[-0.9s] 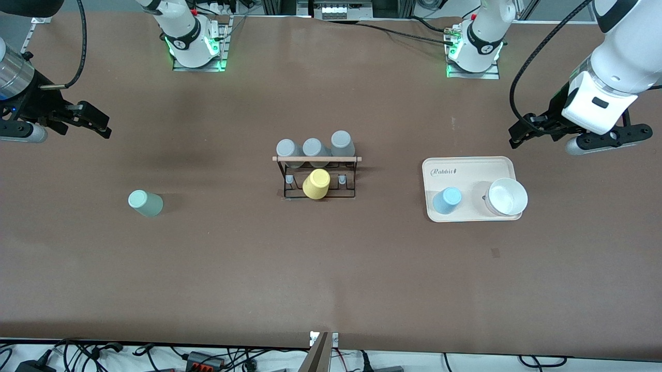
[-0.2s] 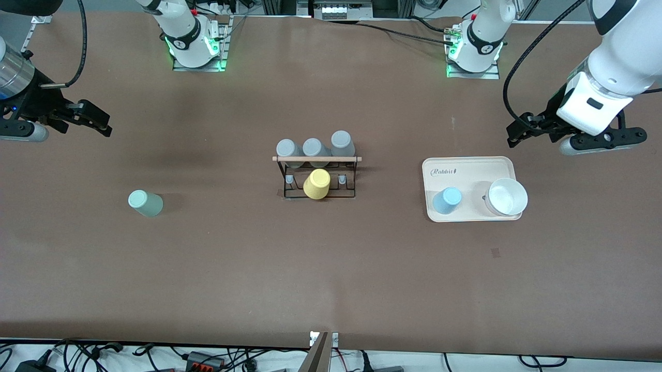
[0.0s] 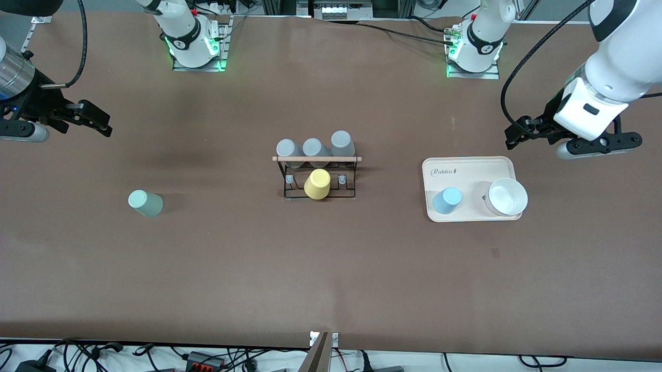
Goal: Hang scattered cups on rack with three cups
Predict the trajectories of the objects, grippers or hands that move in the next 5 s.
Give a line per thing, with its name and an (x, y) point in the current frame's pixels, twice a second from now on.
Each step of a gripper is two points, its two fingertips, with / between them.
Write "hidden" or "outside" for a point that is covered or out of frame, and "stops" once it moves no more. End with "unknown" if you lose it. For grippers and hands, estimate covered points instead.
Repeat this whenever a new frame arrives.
mint green cup: (146, 203) (146, 203) (146, 203) (146, 203) (146, 203) (146, 203) (147, 202) (148, 201) (149, 201) (167, 196) (198, 189)
light blue cup: (447, 200) (447, 200) (447, 200) (447, 200) (447, 200) (447, 200) (428, 198) (395, 192) (362, 187) (346, 184) (343, 181)
robot's left gripper: (508, 147)/(547, 142) (502, 153)/(539, 149) (469, 189)/(499, 185) (444, 192)/(473, 191) (438, 195)/(465, 193) (439, 198)/(459, 198) (431, 197)/(451, 197) (390, 181)/(410, 173) (347, 186)/(365, 175) (337, 182)/(355, 172) (361, 205)/(388, 191)
robot's right gripper: (68, 130)/(108, 133) (68, 130)/(108, 133) (70, 132)/(109, 136) (86, 158)/(121, 161) (109, 188)/(140, 190) (118, 199)/(146, 199) (123, 199)/(150, 199) (130, 201)/(149, 200) (125, 203)/(146, 201) (143, 192)/(165, 192) (177, 184)/(199, 185)

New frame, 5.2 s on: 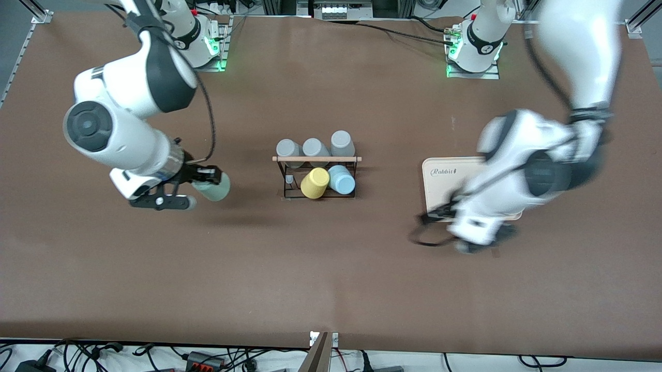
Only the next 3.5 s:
mint green cup: (212, 185) (260, 183) (283, 183) (289, 186) stops
robot's left gripper: (424, 220)/(453, 209) (519, 209)/(555, 204) (530, 172)/(568, 169) (526, 162)/(565, 160) (532, 161)/(572, 158) stops
robot's right gripper: (194, 180)/(216, 181) (248, 175)/(270, 179) (269, 174)/(291, 177) (277, 179)/(297, 181) (279, 182)/(299, 184) (251, 187)/(283, 192) (149, 193)/(185, 201) (80, 171)/(119, 178)

